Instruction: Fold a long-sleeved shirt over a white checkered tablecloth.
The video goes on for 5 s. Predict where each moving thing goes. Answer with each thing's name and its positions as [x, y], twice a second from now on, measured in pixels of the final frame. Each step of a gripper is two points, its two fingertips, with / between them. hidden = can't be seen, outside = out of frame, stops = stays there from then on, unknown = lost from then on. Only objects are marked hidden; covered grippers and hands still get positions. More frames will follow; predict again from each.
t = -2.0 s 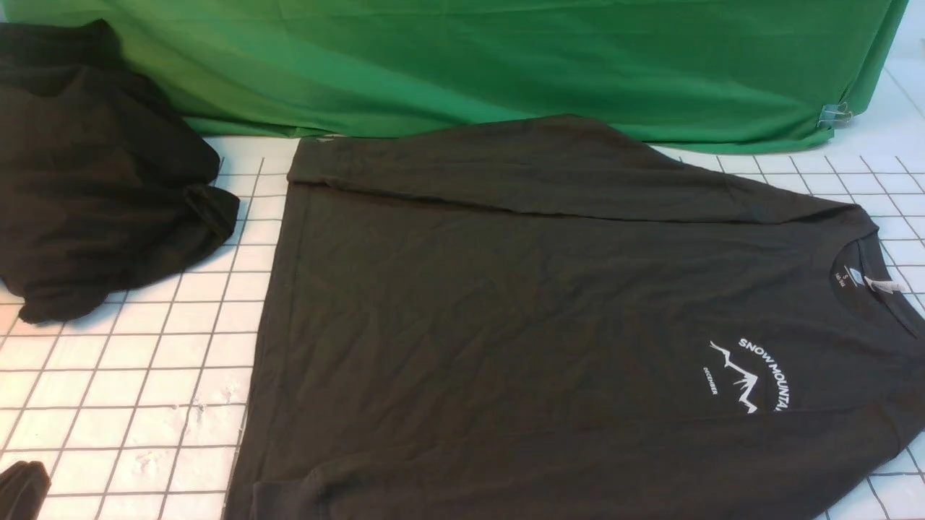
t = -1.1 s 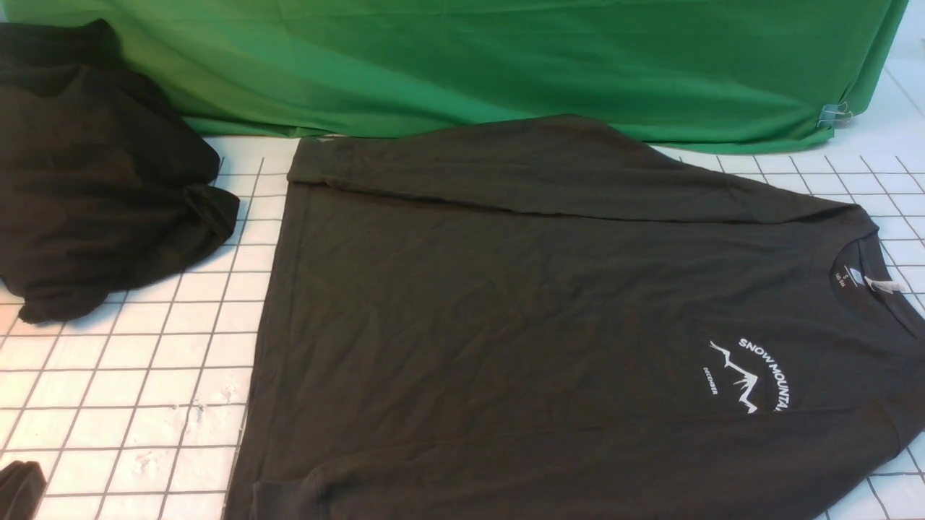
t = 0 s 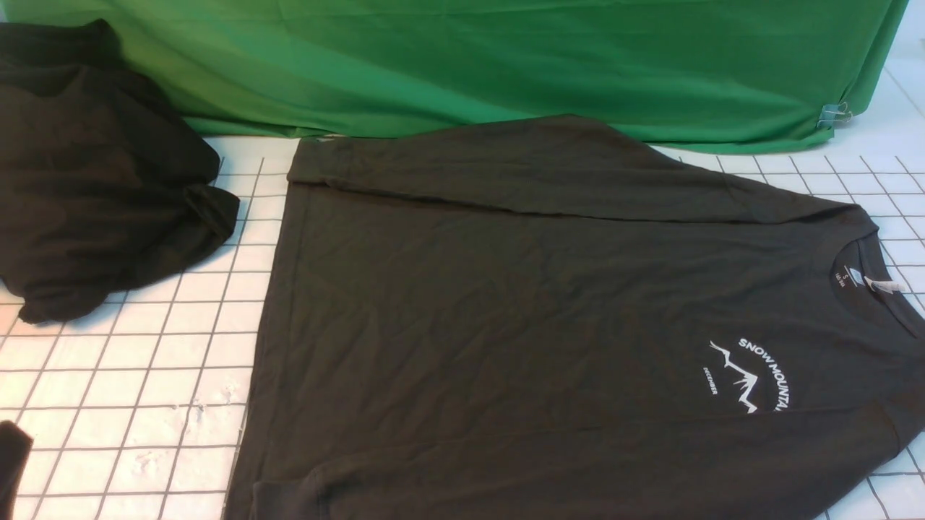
dark long-sleeved shirt: [561, 344] [561, 344] [561, 344] [561, 344] [561, 344] [556, 336] [552, 329] stops
robot's left gripper: [11, 438]/[12, 438] [14, 428]/[14, 428] outside [223, 504]/[229, 503] [240, 492]/[287, 491] [277, 498]/[290, 497] [293, 298]/[295, 298] [293, 238]/[297, 237] [293, 176]/[333, 159] [338, 195]/[357, 167] [336, 192]/[350, 162]

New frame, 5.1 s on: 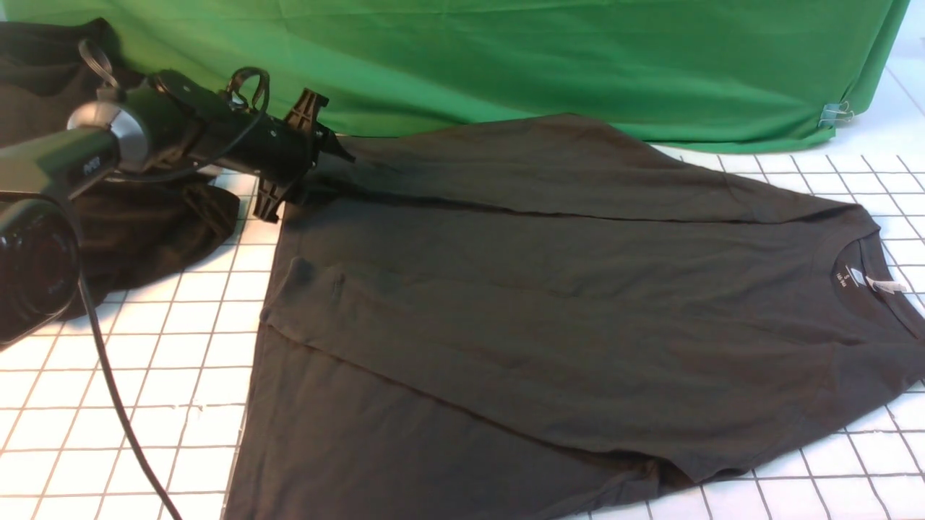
robot's left gripper: [334, 188]/[347, 160] [338, 150]/[339, 148] [316, 196]/[319, 195] [306, 344]/[324, 339] [247, 273]/[308, 267] [195, 506]/[260, 498] outside outside [226, 519]/[229, 519] stops
robot's right gripper: outside outside outside outside outside outside outside [881, 427]/[916, 419] [718, 506]/[752, 464] [698, 497]/[727, 439] [688, 477]/[697, 454]

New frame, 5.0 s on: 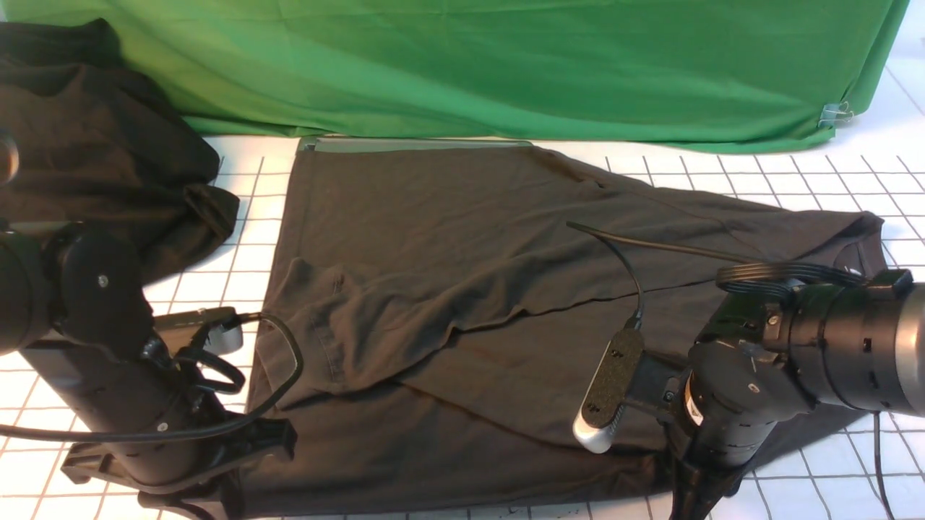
dark long-sleeved shirt: [549, 331] [552, 344] [565, 375] [561, 344] [558, 319] [556, 298] [556, 294] stops
robot's left gripper: [228, 514]/[230, 513] [207, 489]/[210, 489] outside [250, 311]/[253, 311] [301, 197]/[303, 197] [313, 183]/[314, 182] [308, 190]/[310, 189] [287, 183]/[315, 170] [261, 108]/[302, 93] [298, 148]/[321, 139] [298, 158]/[321, 150]
robot's right gripper: [688, 477]/[697, 454] [719, 485]/[722, 481] outside [726, 327]/[729, 325] [703, 241]/[706, 240] [664, 205]/[666, 204] [640, 206]/[644, 204] [640, 192]/[668, 175] outside outside outside

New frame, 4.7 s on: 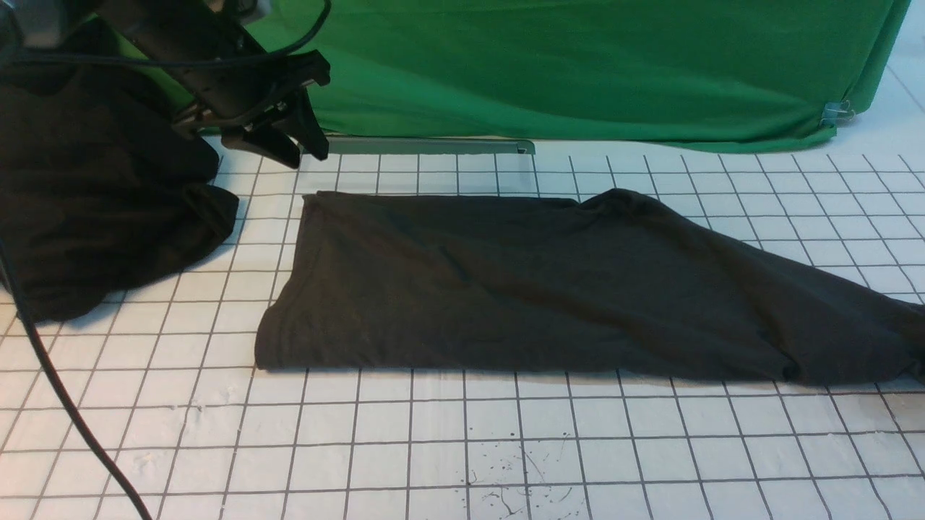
dark long-sleeved shirt: [556, 290] [562, 290] [564, 290] [564, 290] [564, 290] [577, 293] [645, 304] [658, 290] [600, 300] [577, 305] [577, 305]
robot's left gripper: [298, 158]/[321, 150] [298, 158]/[321, 150] [292, 161]/[315, 153] [279, 164]/[303, 158] [279, 162]/[303, 156] [279, 163]/[303, 156] [334, 118]/[335, 117] [332, 118]/[333, 118] [332, 118]/[333, 118] [300, 183]/[306, 181] [275, 336]/[322, 325]
robot's right gripper: outside outside outside outside [921, 345]/outside outside outside [879, 115]/[883, 116] [487, 222]/[494, 221] [481, 234]/[551, 220] [677, 230]/[742, 205]

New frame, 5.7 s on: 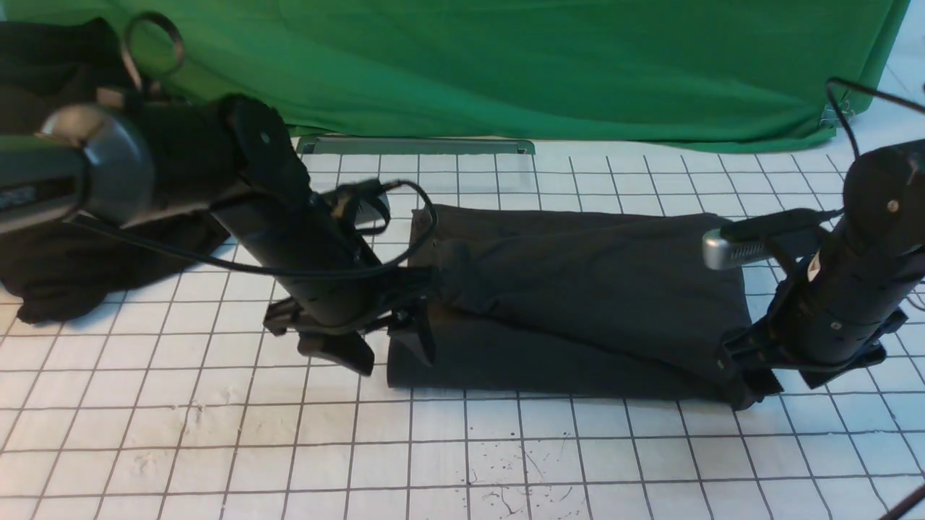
dark long-sleeved shirt: [577, 305] [584, 333] [591, 361] [595, 379] stops
robot's left gripper: [375, 367]/[427, 358] [420, 381]/[439, 376] [424, 442]/[428, 442] [419, 463]/[424, 463] [358, 442]/[410, 446] [330, 362]/[389, 368] [372, 324]/[373, 324] [374, 319]/[374, 319] [375, 318]/[375, 318] [389, 293]/[390, 293] [388, 275]/[389, 275]
robot's right gripper: [734, 394]/[799, 380] [724, 390]/[746, 385] [772, 453]/[778, 452] [772, 463]/[783, 460] [774, 447]/[835, 429] outside outside outside outside outside outside

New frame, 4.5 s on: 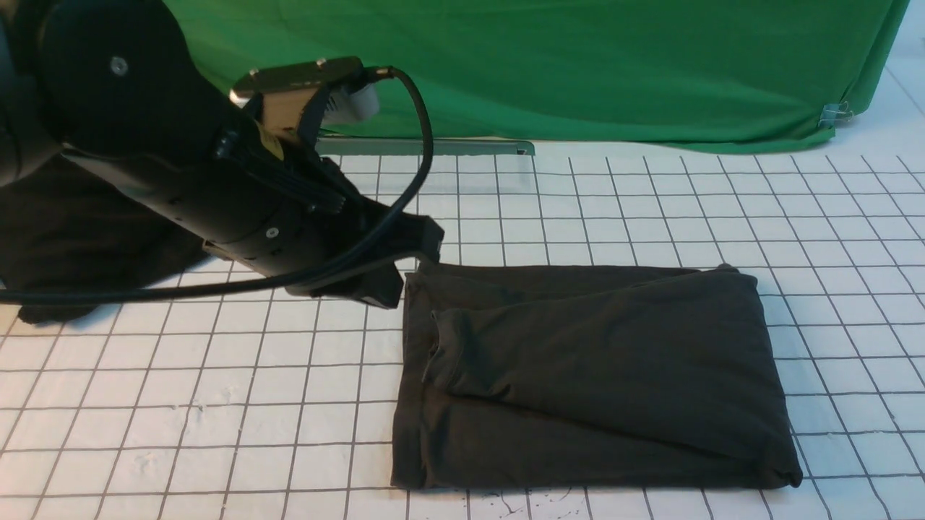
robot's left gripper: [389, 293]/[390, 293] [388, 275]/[389, 275] [346, 248]/[347, 248] [154, 263]/[155, 263] [123, 310]/[124, 310] [130, 413]/[131, 413] [2, 450]/[3, 449] [12, 476]/[13, 476] stops

